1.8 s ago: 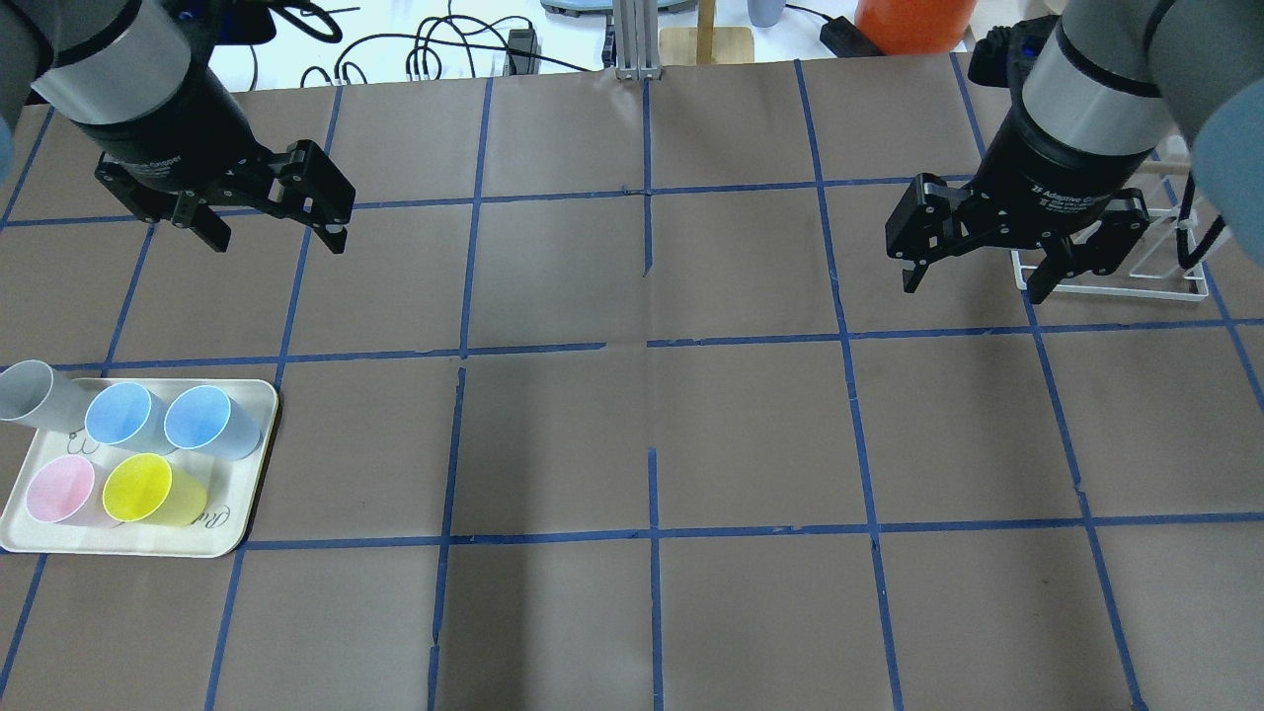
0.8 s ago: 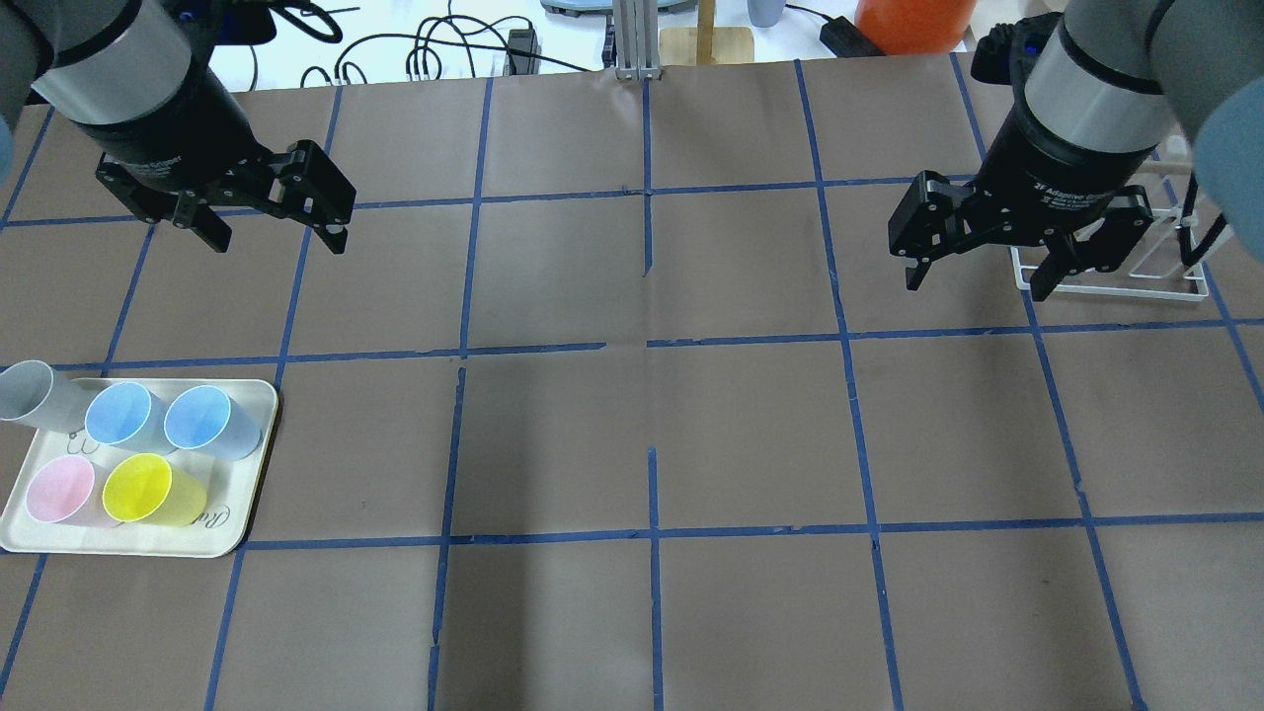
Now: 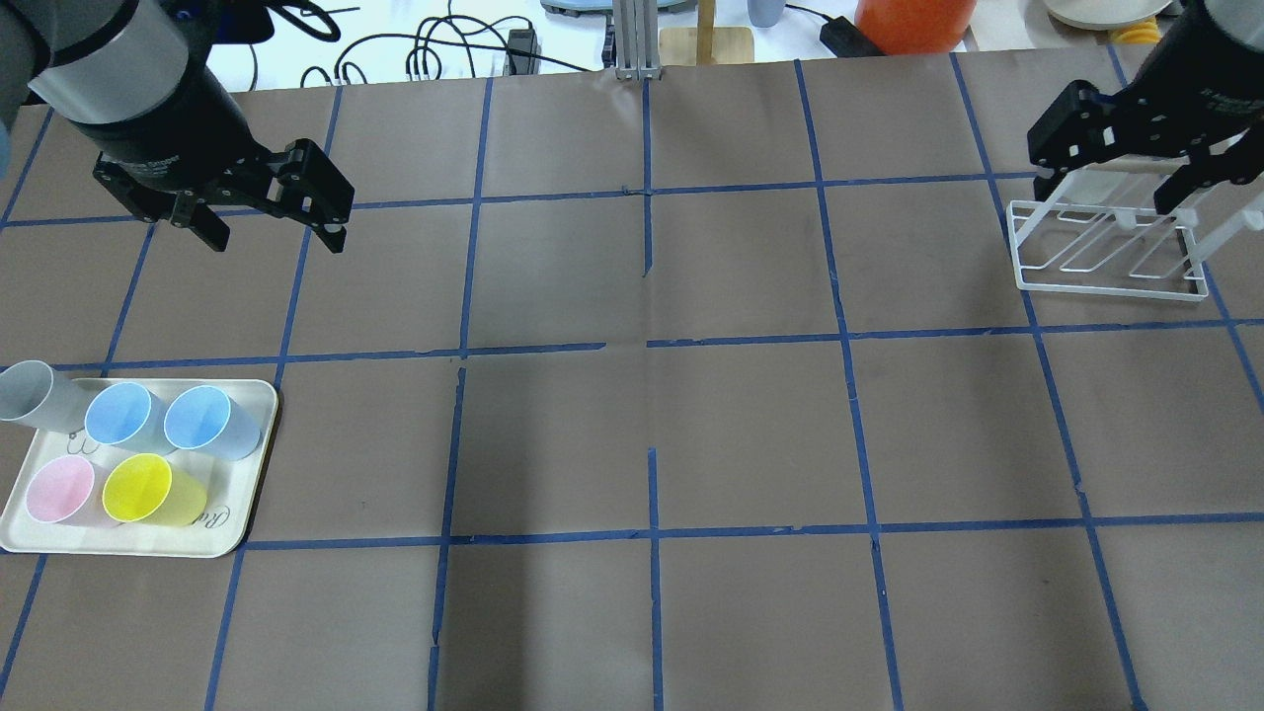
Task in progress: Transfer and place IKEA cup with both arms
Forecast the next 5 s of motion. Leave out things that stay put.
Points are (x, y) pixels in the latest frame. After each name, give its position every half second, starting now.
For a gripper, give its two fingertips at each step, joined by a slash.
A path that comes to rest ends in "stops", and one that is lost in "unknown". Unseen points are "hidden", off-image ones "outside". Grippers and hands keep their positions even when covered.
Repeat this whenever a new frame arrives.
white plastic cup: (1098, 160) (1098, 160) (1098, 160) (1098, 160) (1098, 160) (1098, 160) (1098, 160) (1096, 162) (1094, 163) (1102, 156) (1117, 138)
robot's right gripper: (1039, 193)/(1150, 205) (1104, 90)/(1205, 89) (1111, 90)/(1195, 83) (1108, 122)/(1182, 112) (1098, 138)/(1169, 128) (1093, 145)/(1162, 136) (1088, 153)/(1155, 144) (1086, 155)/(1146, 148) (1092, 153)/(1139, 147) (1101, 145)/(1150, 138) (1119, 119)/(1170, 112)

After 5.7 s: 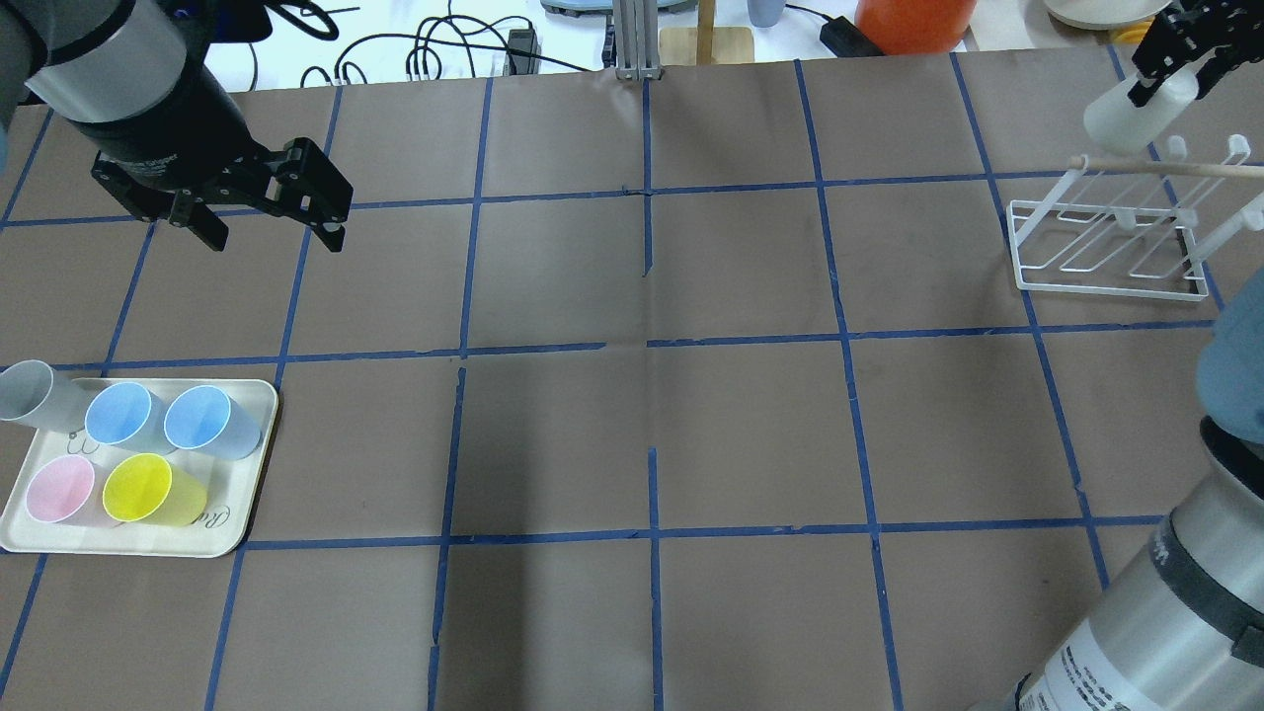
white plastic cup: (1140, 113) (1157, 93) (1019, 72) (869, 58) (722, 46) (600, 38) (546, 38) (493, 39) (450, 39) stops
robot's left gripper: (228, 241)/(335, 242) (226, 238)/(333, 238) (218, 234)/(324, 227) (249, 246)/(346, 223) (316, 206)/(375, 137) (366, 38)/outside outside (409, 54)/outside (445, 51)/outside (459, 29)/outside outside
robot's right gripper: (1141, 98)/(1194, 91) (1162, 69)/(1216, 64) (1032, 48)/(1079, 64) (804, 23)/(853, 71) outside/(712, 68) outside/(617, 64) outside/(561, 66) outside/(547, 67) outside/(512, 70) stops

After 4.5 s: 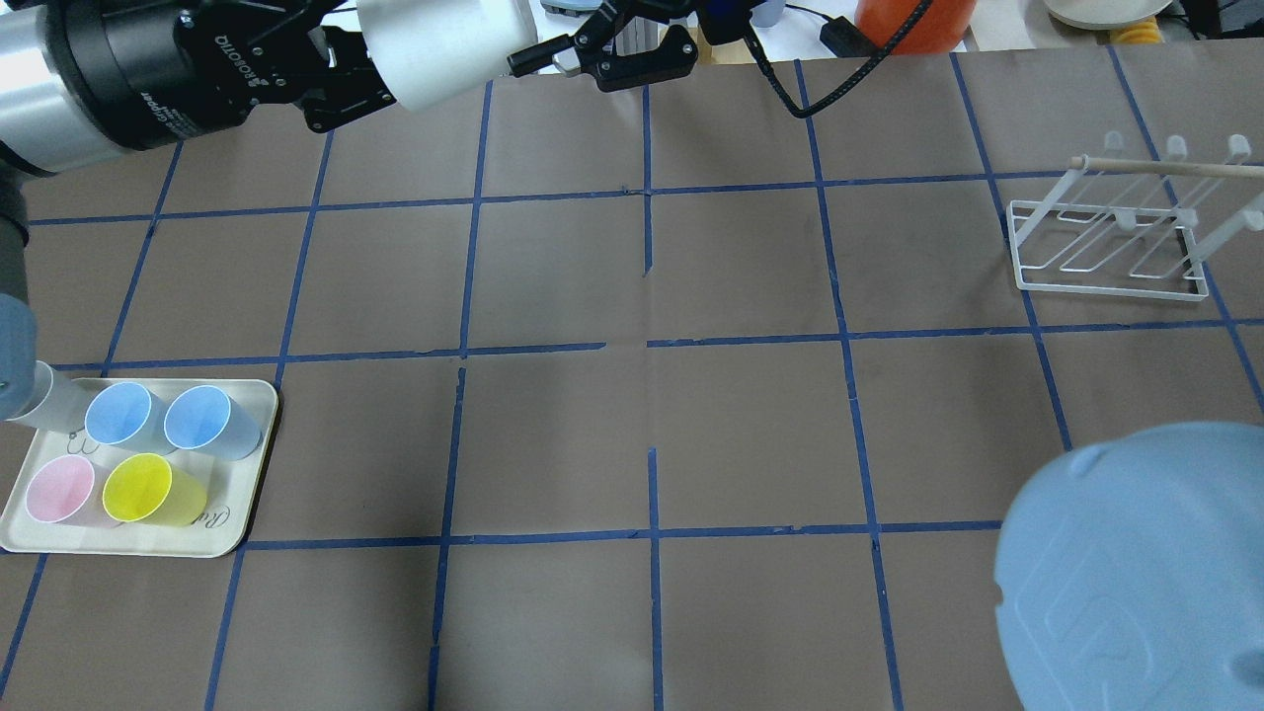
white plastic cup: (446, 38) (447, 41) (448, 46) (416, 67) (268, 157) (146, 231) hidden hidden hidden (0, 480) (5, 482)
robot's left gripper: (459, 32)/outside outside outside (447, 37)/(448, 32) (331, 100)/(333, 97) (139, 241)/(142, 240) (1, 352)/(5, 352) outside outside outside/(0, 477) (18, 486)/(27, 487)
robot's right gripper: outside/(509, 69) outside/(509, 69) outside/(546, 76) outside/(714, 65) (824, 48)/(904, 132) (924, 86)/(1025, 119) (923, 78)/(1020, 93) (900, 111)/(997, 120) (928, 212)/(1042, 227) (908, 264)/(1021, 282) (889, 255)/(994, 273)

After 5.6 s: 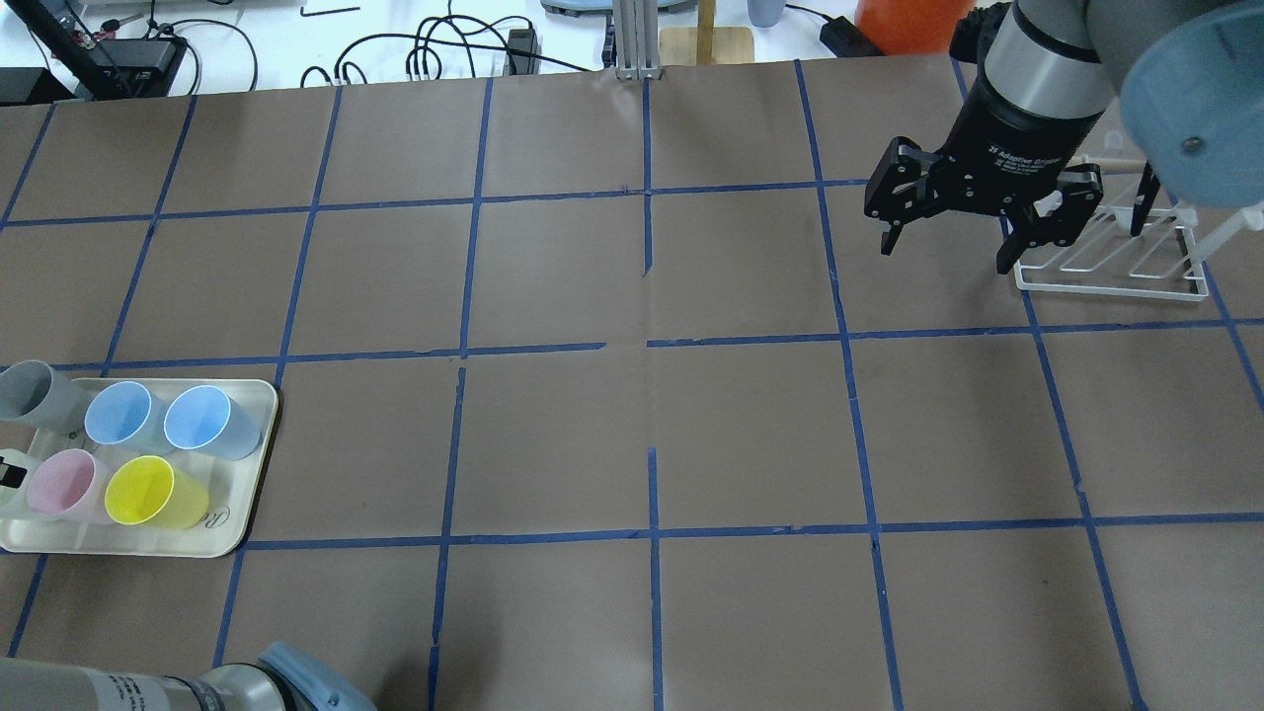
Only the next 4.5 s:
robot's left gripper: outside/(18, 479) outside outside/(40, 317) (134, 240)/(228, 240) (245, 258)/(350, 258) (238, 235)/(346, 233) stops

